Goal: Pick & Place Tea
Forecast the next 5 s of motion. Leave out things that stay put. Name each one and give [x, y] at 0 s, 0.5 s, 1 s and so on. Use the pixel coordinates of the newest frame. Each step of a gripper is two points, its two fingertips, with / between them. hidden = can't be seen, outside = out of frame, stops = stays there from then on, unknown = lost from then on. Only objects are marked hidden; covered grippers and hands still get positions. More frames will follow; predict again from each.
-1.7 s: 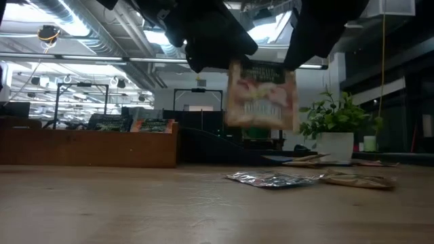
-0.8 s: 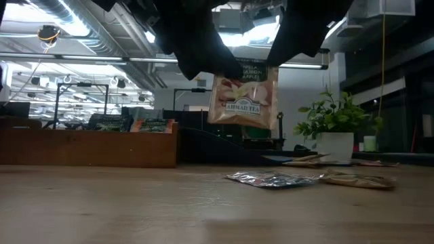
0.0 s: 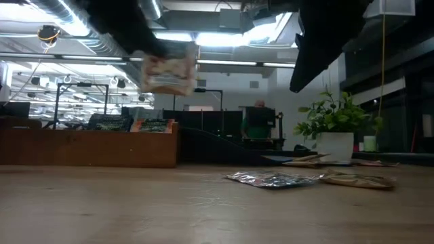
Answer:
tan Ahmad tea packet: [169, 68] [93, 78] [67, 97] [60, 110] [59, 118] [59, 128] stops
robot's left gripper: [165, 52]/[165, 52] [87, 62]/[87, 62] [62, 89]/[62, 89] [53, 104]/[53, 104] [60, 107]/[60, 107] [62, 111]/[60, 109] [98, 60]/[94, 52] [132, 36]/[126, 25] [184, 32]/[179, 22] [199, 42]/[195, 32] [201, 44]/[198, 35]
robot's right gripper: [294, 87]/[294, 92] [301, 116]/[302, 119] [291, 123]/[292, 127] [291, 123]/[292, 126] [288, 121]/[289, 124] [285, 119]/[286, 123] [286, 119]/[288, 123] [324, 141]/[328, 143] [374, 154]/[374, 155] [373, 182]/[376, 183] [384, 193]/[387, 193]

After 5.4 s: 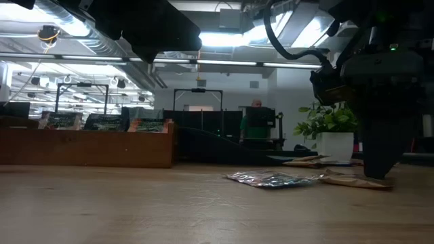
tan Ahmad tea packet: [355, 180] [359, 179] [349, 174] [329, 164] [309, 153] [295, 149] [292, 160] [291, 174] [289, 174] [286, 174] [281, 174]
shiny tan Ahmad tea packet: [271, 179] [271, 179] [271, 179] [268, 178] [264, 177] [261, 176] [261, 176] [261, 176] [262, 176] stops
robot's left gripper: [201, 44]/[198, 36] [201, 44]/[198, 36] [202, 46]/[201, 36] [213, 75]/[216, 58] [243, 96]/[245, 78] [261, 120]/[266, 105] [261, 120]/[266, 106] [254, 129]/[257, 119] [248, 168]/[249, 168] [253, 166]/[253, 166] [254, 165]/[254, 165]
robot's right gripper: [388, 194]/[392, 195] [393, 196]/[393, 195] [373, 178]/[373, 178] [315, 125]/[315, 125] [305, 115]/[305, 115] [296, 110]/[296, 110] [289, 105]/[289, 105] [308, 128]/[310, 131] [299, 155]/[308, 171] [298, 159]/[304, 170] [300, 164]/[301, 164]

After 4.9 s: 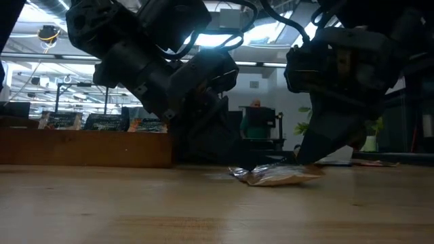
tan Ahmad tea packet: [59, 130] [59, 130] [59, 130] [59, 130] [59, 130] [59, 130] [59, 130] [54, 131] [50, 131] stops
tan Ahmad tea packet: [283, 175] [270, 169] [263, 164] [265, 163] [268, 162] [267, 157] [257, 150] [175, 90] [95, 47] [73, 73] [51, 98]
wooden tea box: [81, 144] [81, 144] [81, 144] [81, 144] [81, 144] [81, 144] [81, 144] [76, 144] [73, 144] stops
robot's left gripper: [254, 165]/[254, 165] [257, 145]/[261, 139] [253, 151]/[259, 143] [257, 145]/[259, 132] [258, 139]/[260, 126] [255, 136]/[256, 121] [242, 147]/[243, 141] [188, 121]/[188, 121] [79, 44]/[79, 44] [27, 84]/[27, 84] [38, 98]/[38, 98]
robot's right gripper: [300, 164]/[301, 164] [300, 164]/[300, 164] [280, 141]/[280, 141] [282, 142]/[282, 142] [284, 142]/[284, 142] [279, 139]/[279, 140] [271, 132]/[271, 132] [251, 114]/[253, 124] [247, 112]/[249, 125] stops

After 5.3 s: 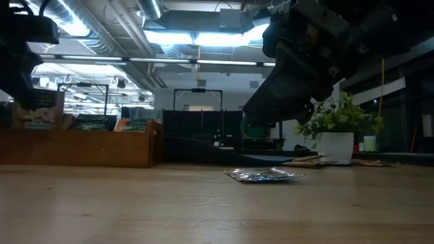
tan Ahmad tea packet: [38, 113] [37, 125] [38, 130] stops
shiny tan Ahmad tea packet: [264, 175] [264, 175] [264, 175] [264, 175] [264, 175] [264, 175] [274, 172] [289, 169] [288, 167] [268, 156] [241, 137]
robot's left gripper: [33, 107]/[33, 107] [34, 106]/[33, 107] [42, 97]/[38, 97] [110, 33]/[106, 26] [197, 70]/[196, 65] [240, 143]/[240, 143] [237, 180]/[237, 180] [248, 180]/[248, 180] [247, 178]/[247, 178] [218, 146]/[219, 147] [190, 94]/[189, 95]
robot's right gripper: [245, 113]/[247, 124] [245, 113]/[247, 124] [251, 123]/[255, 134] [277, 149]/[282, 160] [294, 159]/[300, 171] [307, 168]/[314, 179] [302, 163]/[309, 175] [296, 161]/[302, 173] [296, 178]/[296, 179] [289, 170]/[290, 171] [254, 144]/[254, 144]

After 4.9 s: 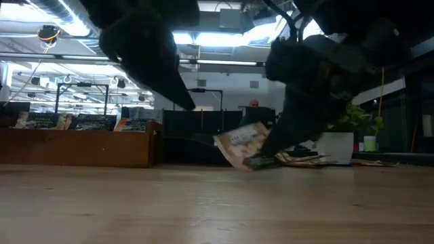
shiny tan Ahmad tea packet: [248, 146] [217, 105] [204, 82] [201, 81] [193, 55] [184, 24] hidden hidden hidden [176, 54] [175, 52]
robot's left gripper: [192, 108]/[192, 109] [170, 69]/[169, 61] [180, 80]/[181, 66] [191, 80]/[192, 73] [193, 70]/[194, 69] [171, 2]/[171, 1] outside outside outside [154, 24]/[147, 7] [176, 23]/[171, 5]
robot's right gripper: [264, 154]/[264, 154] [230, 112]/[230, 112] [214, 86]/[214, 87] [209, 85]/[209, 85] [219, 98]/[221, 99] [201, 74]/[207, 82] outside outside outside [198, 48]/[199, 48] [210, 61]/[210, 61]

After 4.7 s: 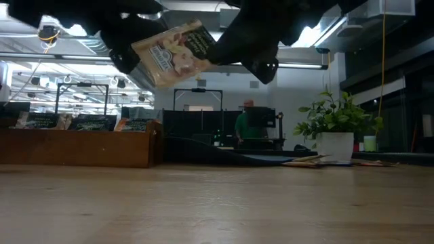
shiny tan Ahmad tea packet: [176, 54] [174, 52] [171, 50] [164, 50] [156, 49] [151, 49] hidden hidden hidden [153, 4] [163, 19]
robot's left gripper: [166, 29]/[160, 12] [178, 22]/[173, 4] [190, 34]/[186, 18] [189, 27]/[188, 25] [178, 32]/[178, 32] [150, 8]/[150, 8] outside outside outside outside [158, 13]/outside
robot's right gripper: [210, 60]/[210, 61] [208, 59]/[208, 59] [204, 57]/[204, 57] [199, 53]/[199, 54] [197, 48]/[197, 52] [196, 52]/[198, 63] outside outside outside outside [174, 23]/[174, 23]

